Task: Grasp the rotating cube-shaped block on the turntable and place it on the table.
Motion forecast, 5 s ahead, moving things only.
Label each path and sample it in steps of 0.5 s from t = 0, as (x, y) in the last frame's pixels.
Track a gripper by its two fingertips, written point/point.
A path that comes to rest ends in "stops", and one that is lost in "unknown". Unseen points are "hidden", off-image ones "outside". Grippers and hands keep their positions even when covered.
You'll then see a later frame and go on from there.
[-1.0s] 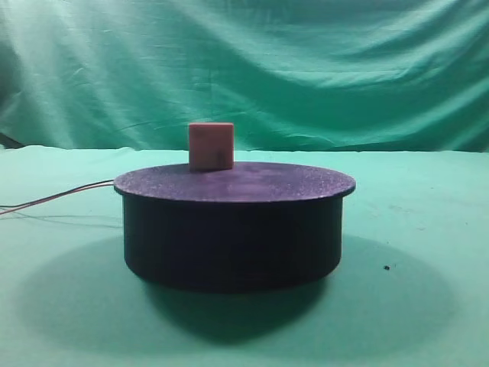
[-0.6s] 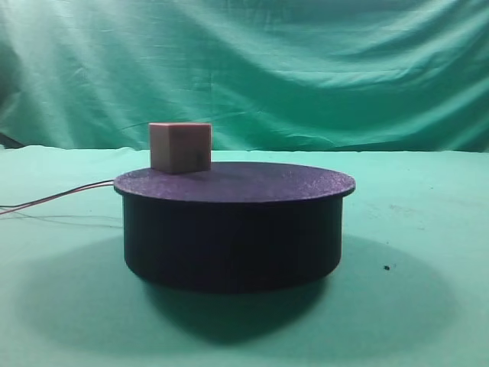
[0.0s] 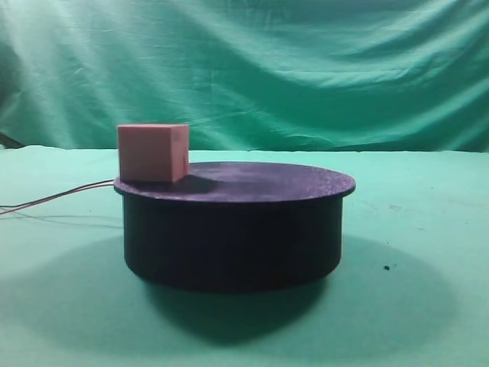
pinkish-red cube block: (154, 153) (173, 158) (222, 162) (284, 160) (314, 155) (328, 147) (407, 129) (436, 182) (434, 226) stops
black robot gripper: outside outside outside outside (325, 91)/(386, 107) (281, 120)/(371, 140) (383, 123)/(442, 127) (410, 170)/(472, 164) (420, 101)/(482, 102) outside outside

